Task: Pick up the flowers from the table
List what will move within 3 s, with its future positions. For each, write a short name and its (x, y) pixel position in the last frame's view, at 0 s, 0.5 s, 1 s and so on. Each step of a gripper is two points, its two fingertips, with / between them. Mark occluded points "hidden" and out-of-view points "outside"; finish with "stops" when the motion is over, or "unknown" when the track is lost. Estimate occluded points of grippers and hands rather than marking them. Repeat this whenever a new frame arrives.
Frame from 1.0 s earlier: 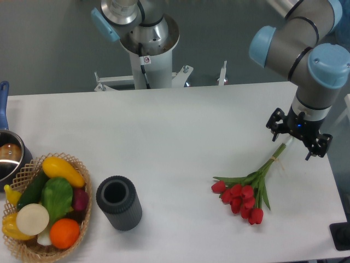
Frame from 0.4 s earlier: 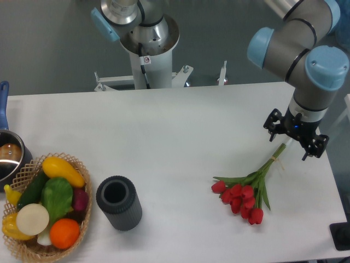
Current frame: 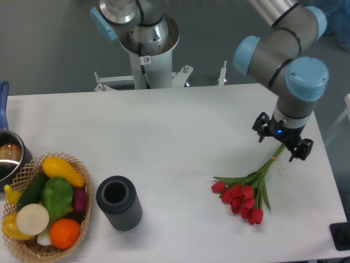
bunch of red tulips: (250, 185) (250, 185) (250, 185) (250, 185) (250, 184) (257, 180) (265, 176)
gripper: (290, 158)/(263, 141) (278, 168)/(250, 155) (275, 176)/(247, 164) (266, 184)/(240, 170) (254, 183)/(248, 180) (262, 177)/(262, 177) (272, 167)/(272, 167)

